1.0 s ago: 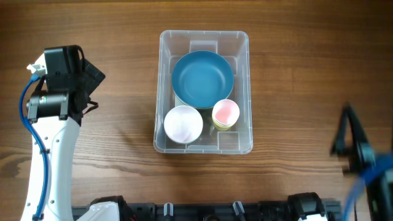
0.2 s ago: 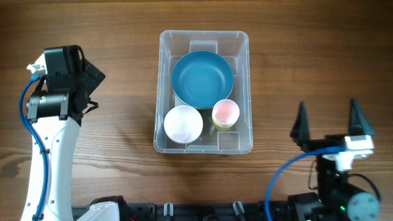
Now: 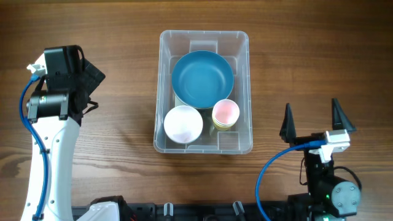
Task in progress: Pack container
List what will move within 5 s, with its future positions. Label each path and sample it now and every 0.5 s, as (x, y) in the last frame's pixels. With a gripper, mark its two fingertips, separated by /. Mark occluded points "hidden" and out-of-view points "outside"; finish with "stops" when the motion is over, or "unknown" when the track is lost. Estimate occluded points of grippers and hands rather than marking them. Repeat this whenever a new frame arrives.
robot's left gripper: (64, 98)/(88, 72) (64, 98)/(88, 72) (64, 98)/(88, 72) (64, 98)/(88, 72) (64, 98)/(88, 72) (64, 98)/(88, 72) (70, 93)/(94, 67) (44, 161)/(71, 148) (77, 132)/(99, 119) (85, 116)/(109, 108) (95, 120)/(122, 113)
robot's right gripper: (290, 104)/(332, 99) (281, 110)/(318, 105) (270, 116)/(304, 108) stops

